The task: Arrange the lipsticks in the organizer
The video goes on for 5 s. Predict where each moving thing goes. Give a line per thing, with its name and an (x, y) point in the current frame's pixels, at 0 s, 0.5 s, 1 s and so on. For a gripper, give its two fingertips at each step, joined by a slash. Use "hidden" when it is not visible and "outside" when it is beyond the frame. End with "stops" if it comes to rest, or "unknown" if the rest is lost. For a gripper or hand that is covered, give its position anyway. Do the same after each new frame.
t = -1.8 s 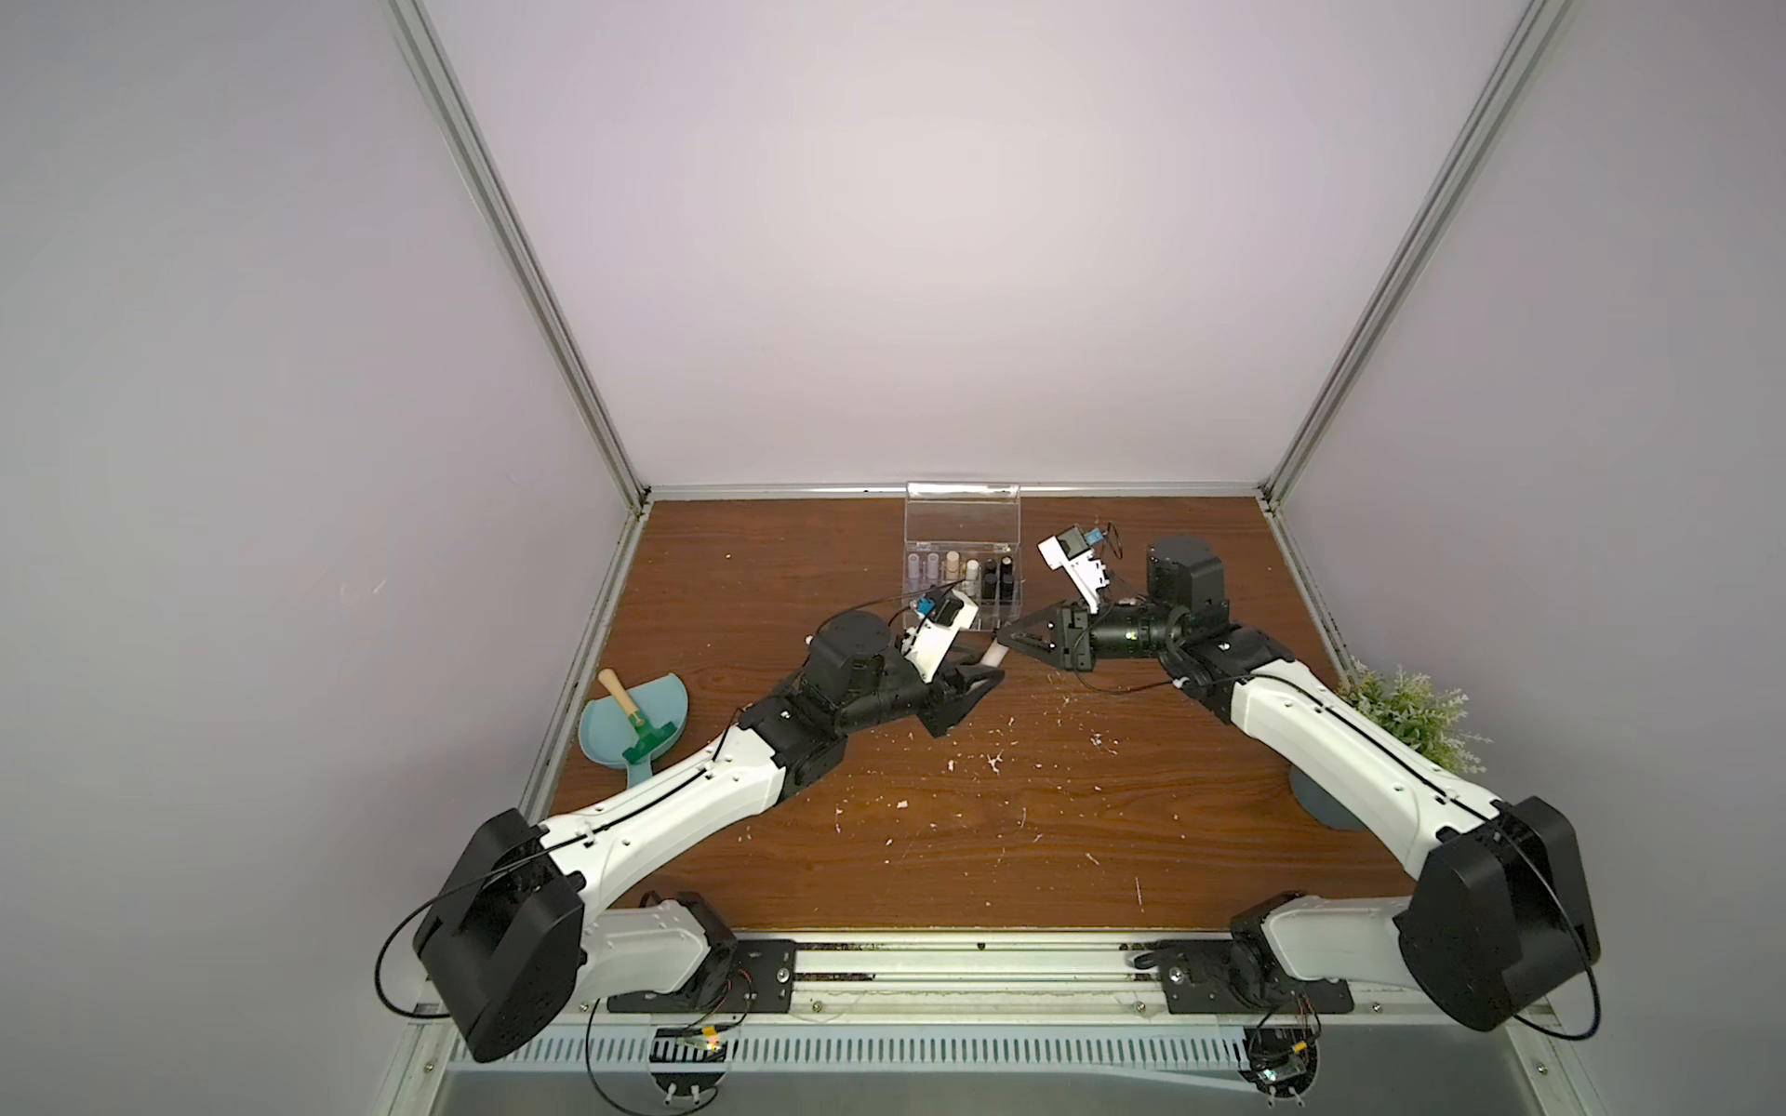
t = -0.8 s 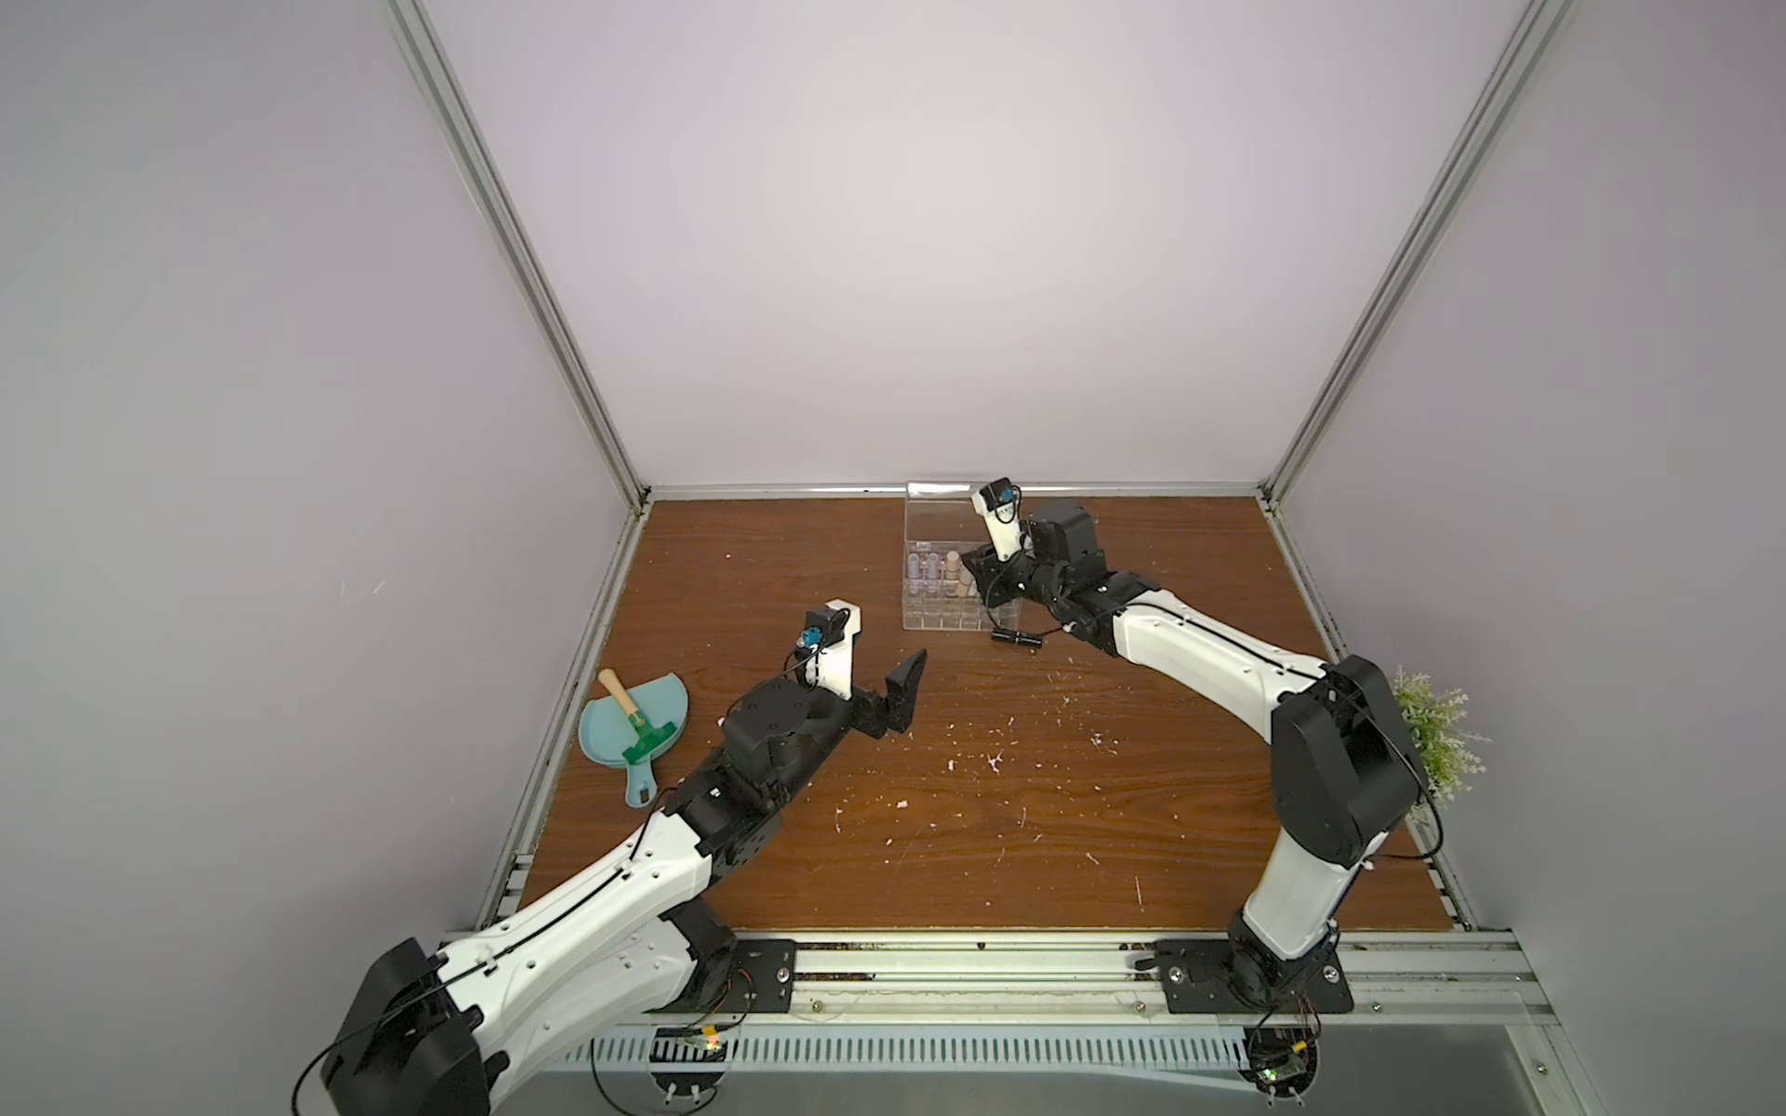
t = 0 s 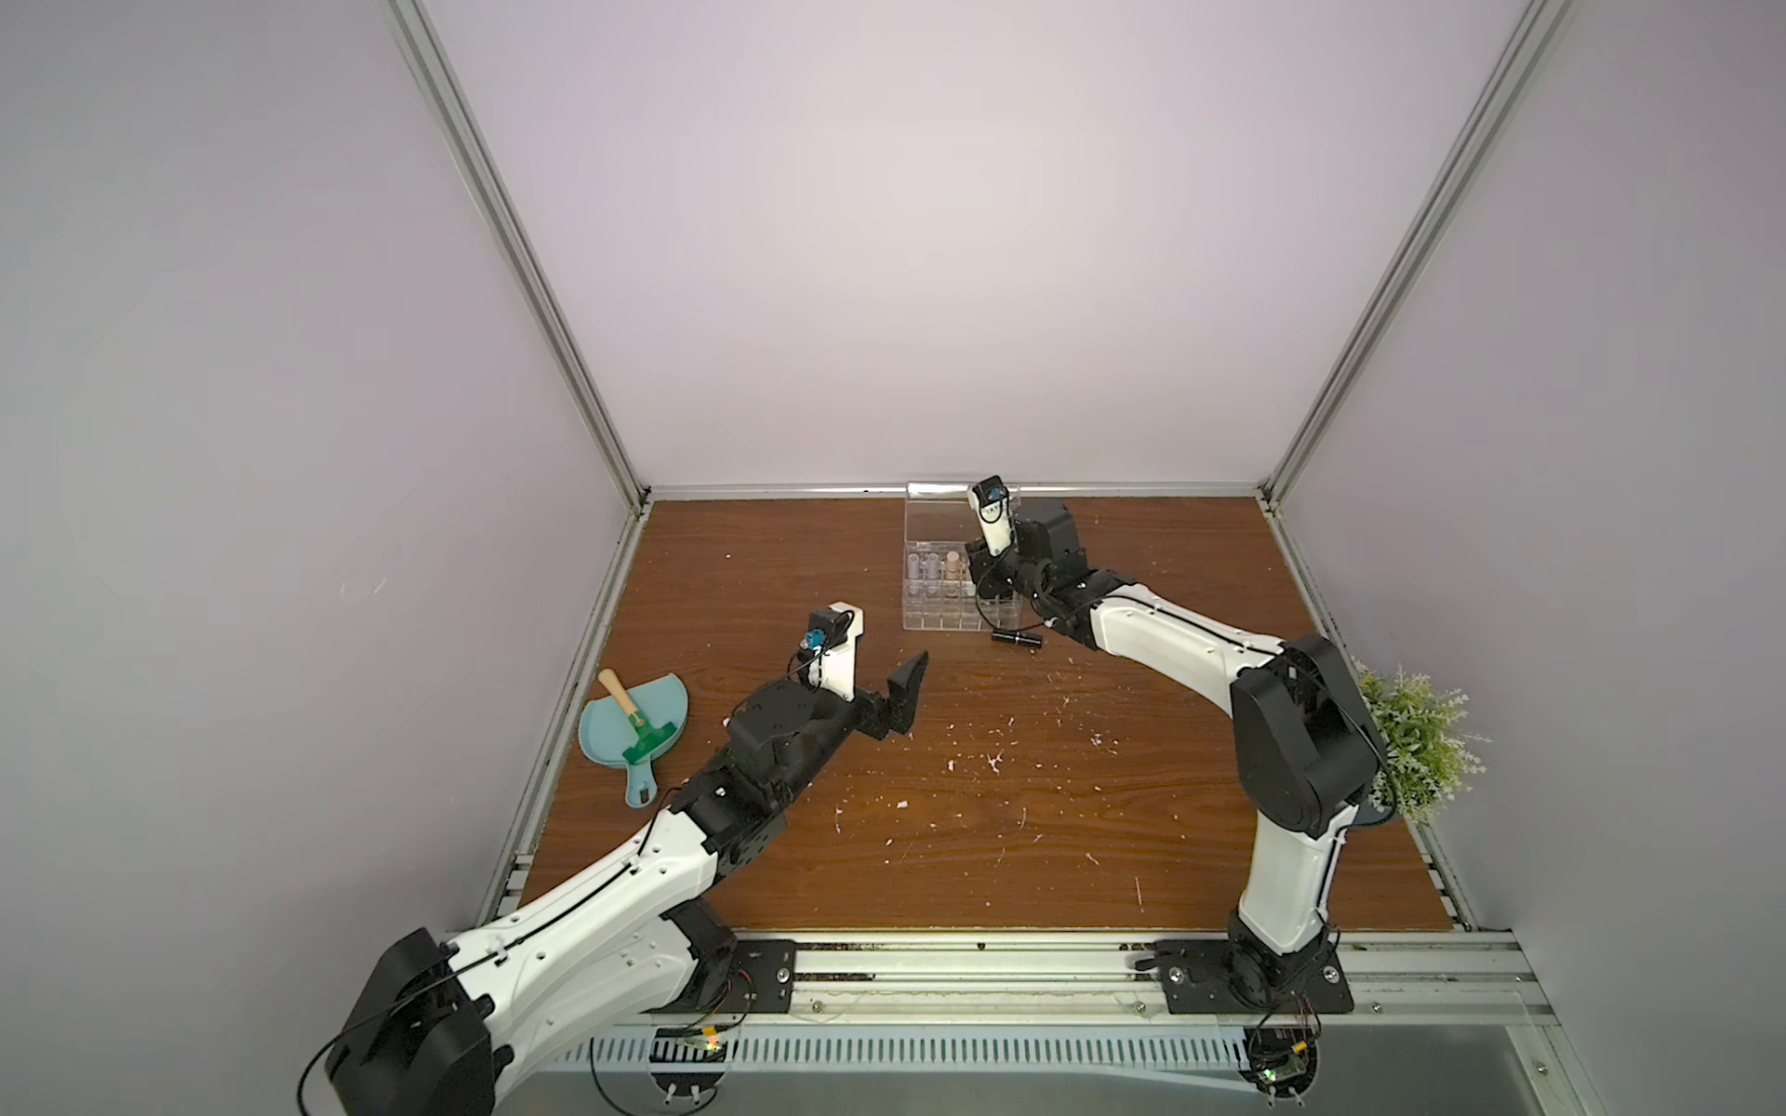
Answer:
left gripper: (929, 650)/(882, 644) (929, 650)/(882, 644) (929, 650)/(882, 644) (954, 653)/(913, 644) (979, 661)/(943, 647) (979, 664)/(941, 650) (963, 681)/(921, 667) (952, 695)/(904, 675) stops
right gripper: (968, 578)/(971, 561) (968, 589)/(971, 572) (966, 589)/(971, 572) (976, 587)/(980, 566) (1002, 586)/(1005, 564) (1027, 650)/(1024, 628) (1007, 656)/(1013, 631) stops

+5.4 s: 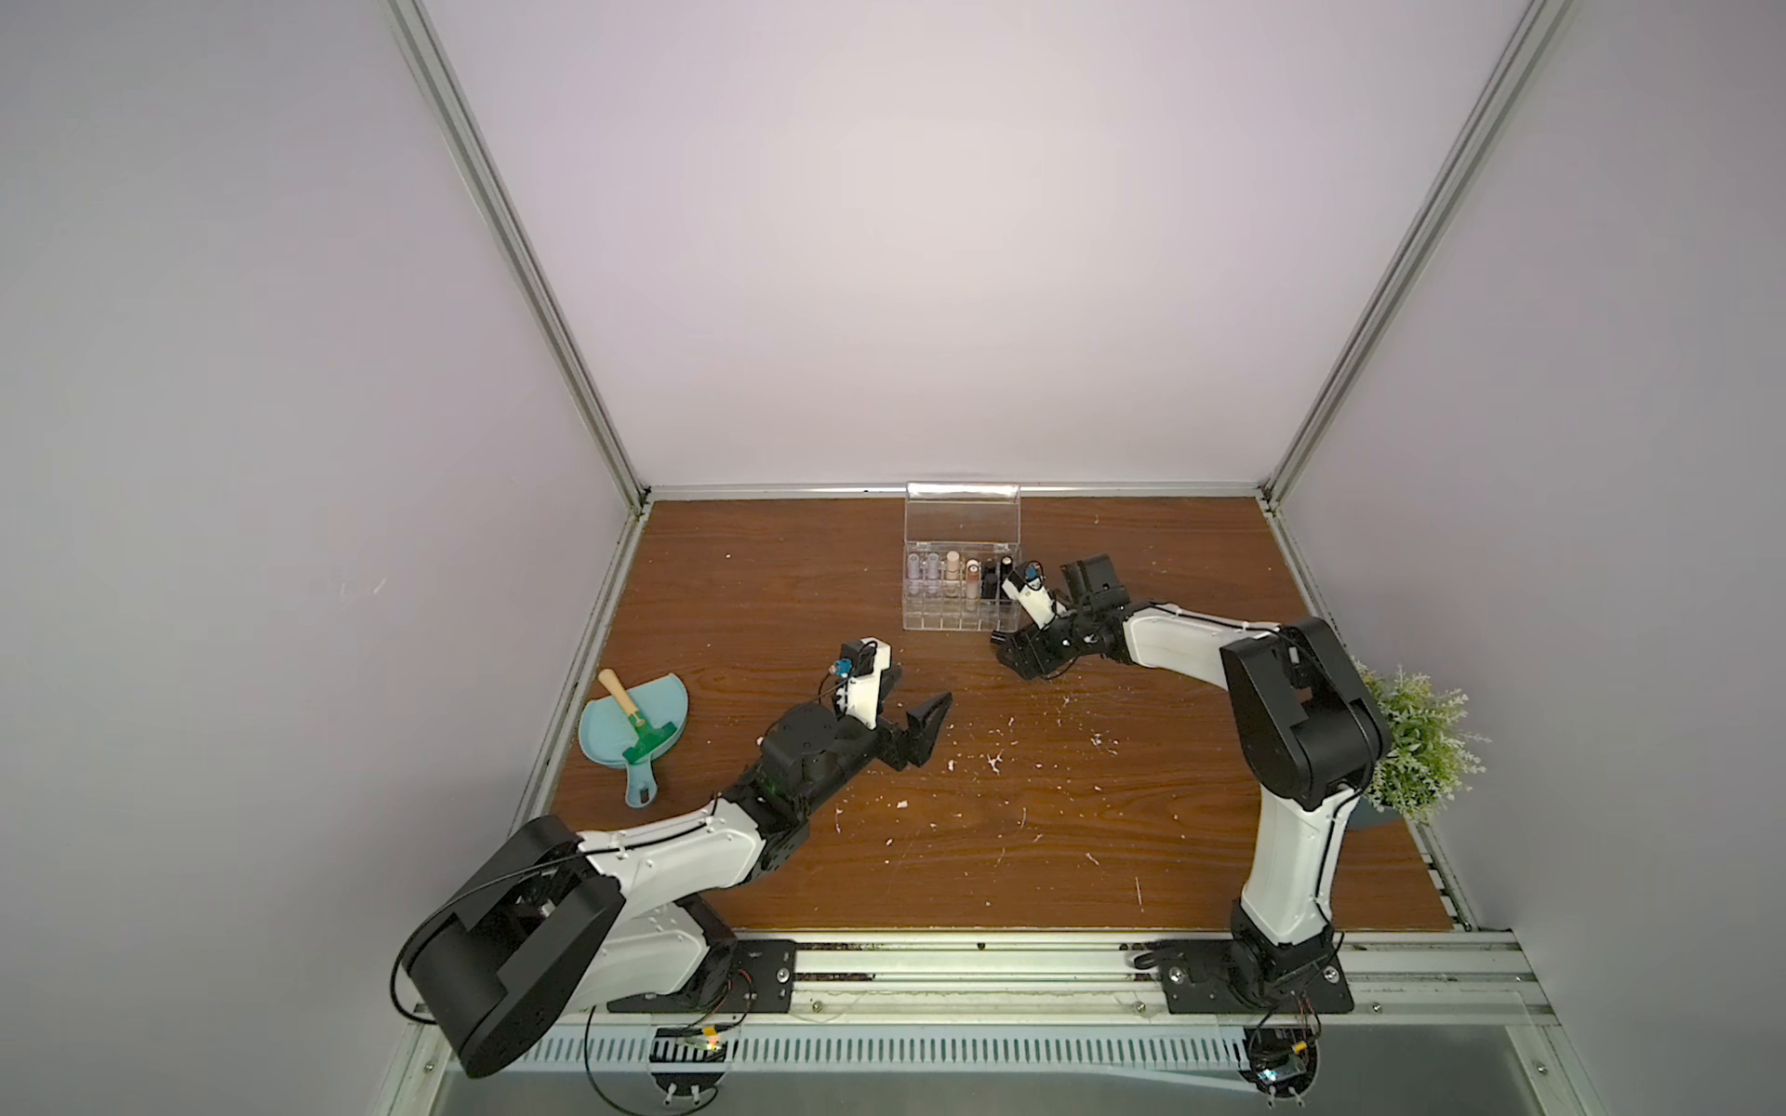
black lipstick: (1013, 642) (1011, 644) (1008, 646) (1005, 658) (1003, 669) (1001, 672) (999, 675) (993, 685) (987, 710) (1009, 816) (1025, 892)
right gripper: (999, 653)/(1010, 636) (1001, 655)/(1013, 640) (1004, 658)/(1015, 643) (1005, 670)/(1016, 656) (1001, 681)/(1013, 667) (996, 684)/(1010, 671) (996, 684)/(1010, 672) (994, 697)/(1005, 685) (986, 707)/(998, 692) (990, 711)/(1006, 692) (1012, 803)/(1030, 793)

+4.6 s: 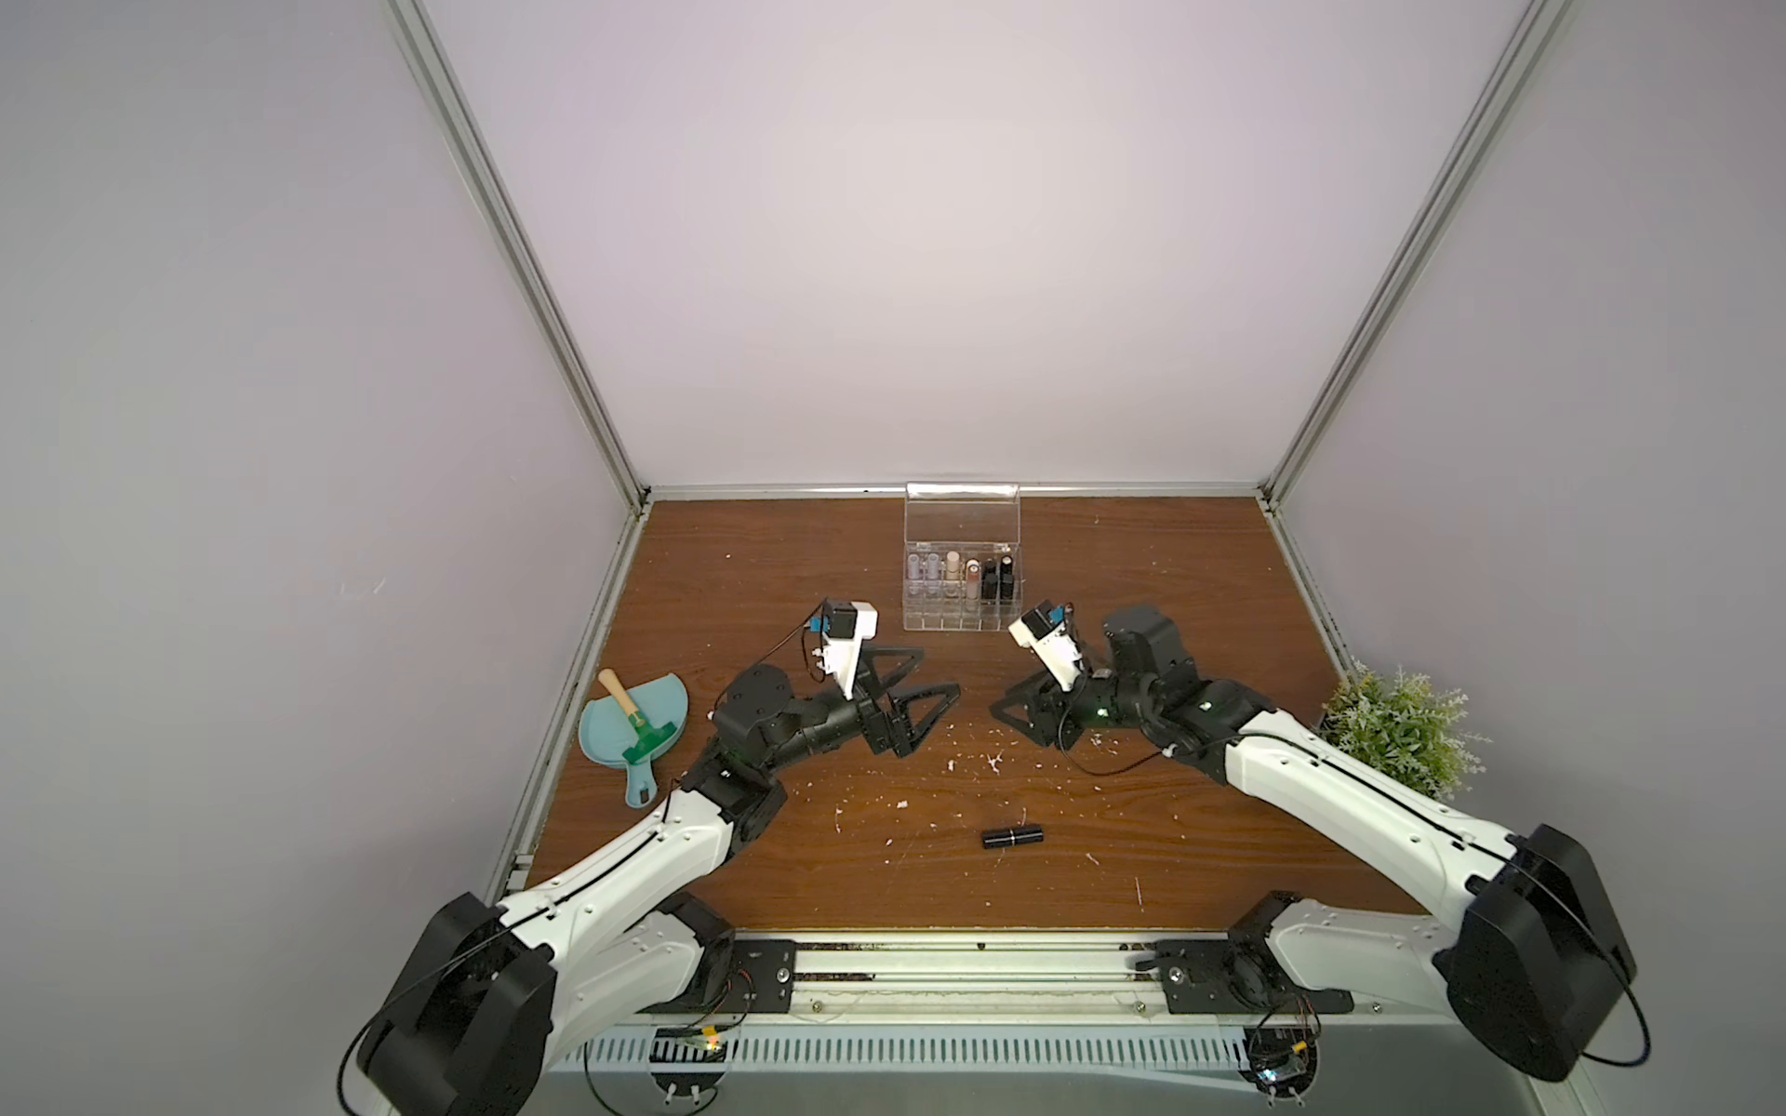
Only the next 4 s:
black lipstick: (1013, 837) (1028, 905) (1044, 974) stops
left gripper: (960, 686)/(924, 653) (954, 691)/(917, 654) (949, 695)/(910, 656) (907, 670)/(857, 653) (809, 663)/(761, 651) (752, 653)/(707, 646) (757, 641)/(715, 637) stops
right gripper: (991, 711)/(1007, 692) (1017, 826)/(1035, 819) (1044, 940)/(1063, 946) (1027, 801)/(1046, 787) (1111, 705)/(1144, 698) (1162, 643)/(1204, 640) (1159, 644)/(1201, 640) stops

